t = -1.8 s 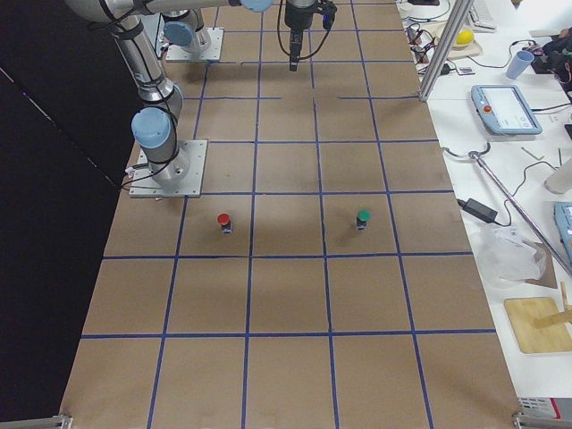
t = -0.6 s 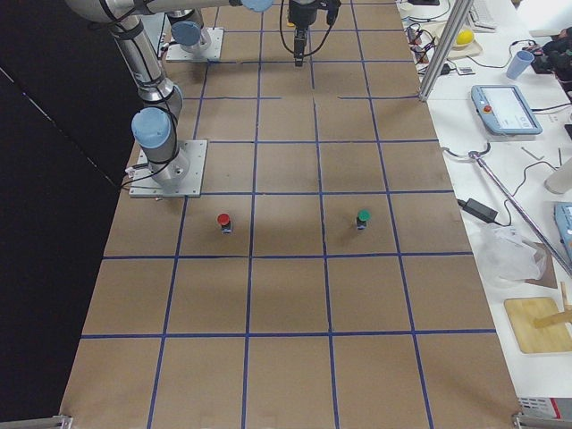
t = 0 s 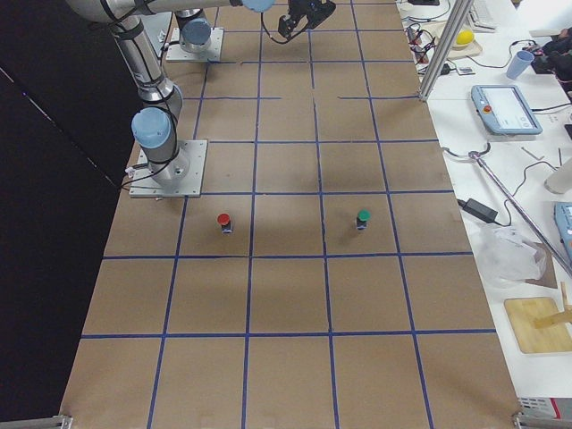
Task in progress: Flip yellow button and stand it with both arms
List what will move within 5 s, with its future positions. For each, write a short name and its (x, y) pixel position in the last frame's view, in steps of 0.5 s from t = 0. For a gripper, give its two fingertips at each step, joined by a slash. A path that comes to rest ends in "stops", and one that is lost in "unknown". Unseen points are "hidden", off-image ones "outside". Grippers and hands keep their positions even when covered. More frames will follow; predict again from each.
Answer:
robot's left gripper: outside outside (305, 6)/(287, 6) (303, 11)/(287, 9) (302, 12)/(287, 9) (302, 13)/(287, 10) (300, 14)/(285, 11) (299, 14)/(286, 12) (297, 14)/(290, 12) (297, 18)/(290, 17) (298, 30)/(290, 29)

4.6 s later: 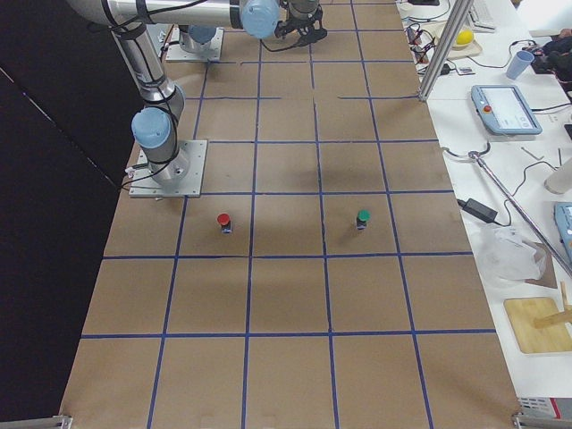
robot's left gripper: (297, 20)/(289, 19) (298, 32)/(290, 32) (300, 37)/(291, 37) (300, 28)/(290, 28) (294, 16)/(284, 17) (291, 12)/(280, 12) stops
robot's right gripper: (308, 26)/(284, 36) (317, 19)/(292, 29) (319, 21)/(293, 30) (311, 30)/(286, 36) (305, 28)/(281, 34) (306, 23)/(281, 28) (302, 24)/(277, 27) (299, 23)/(276, 26) (298, 22)/(276, 25) (296, 22)/(278, 24) (293, 23)/(282, 24)

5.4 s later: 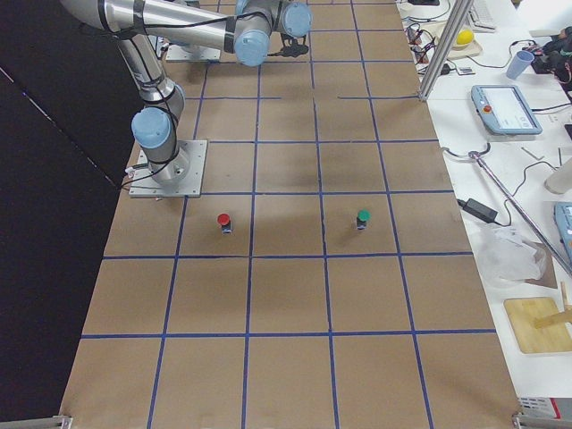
yellow push button: hidden hidden hidden hidden hidden hidden hidden (311, 158) (312, 181) (310, 194) (308, 206)
robot's left gripper: (291, 9)/(279, 10) (291, 10)/(280, 10) (296, 8)/(275, 9) (296, 8)/(275, 8) (300, 4)/(278, 5) outside/(281, 1) outside outside outside outside outside
robot's right gripper: (293, 22)/(282, 24) (293, 22)/(282, 24) (293, 22)/(282, 24) (297, 31)/(286, 33) (304, 54)/(294, 60) (300, 94)/(294, 103) (314, 125)/(310, 134) (317, 155)/(314, 164) (320, 181)/(316, 189) (317, 198)/(312, 206) (313, 203)/(308, 211)

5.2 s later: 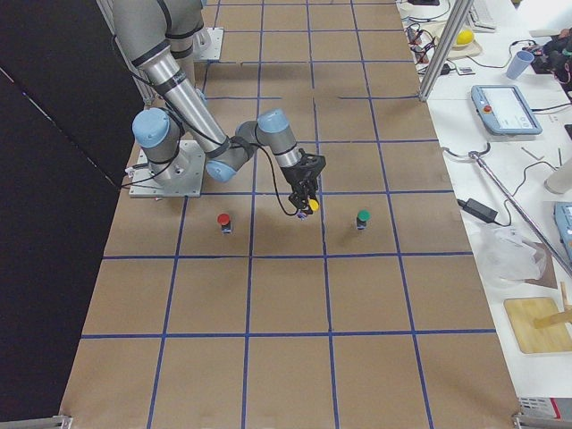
yellow push button: (307, 210) (305, 215) (304, 218) (302, 221) stops
robot's right gripper: (315, 206)/(310, 214) (314, 212)/(307, 219) (311, 215)/(304, 221) (310, 219)/(303, 226) (308, 219)/(301, 225) (308, 212)/(293, 225) (305, 206)/(289, 220) (305, 197)/(289, 211) (310, 184)/(297, 199) (313, 155)/(303, 173) (306, 111)/(303, 127)

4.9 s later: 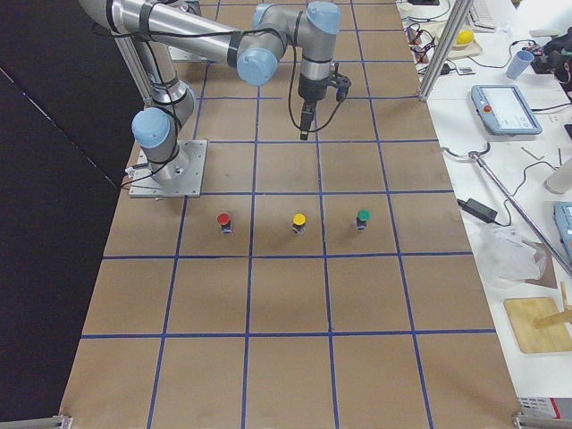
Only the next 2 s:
robot's right gripper: (308, 123)/(304, 139) (296, 72)/(298, 87) (283, 59)/(284, 75) (291, 67)/(287, 86) (289, 70)/(284, 87)

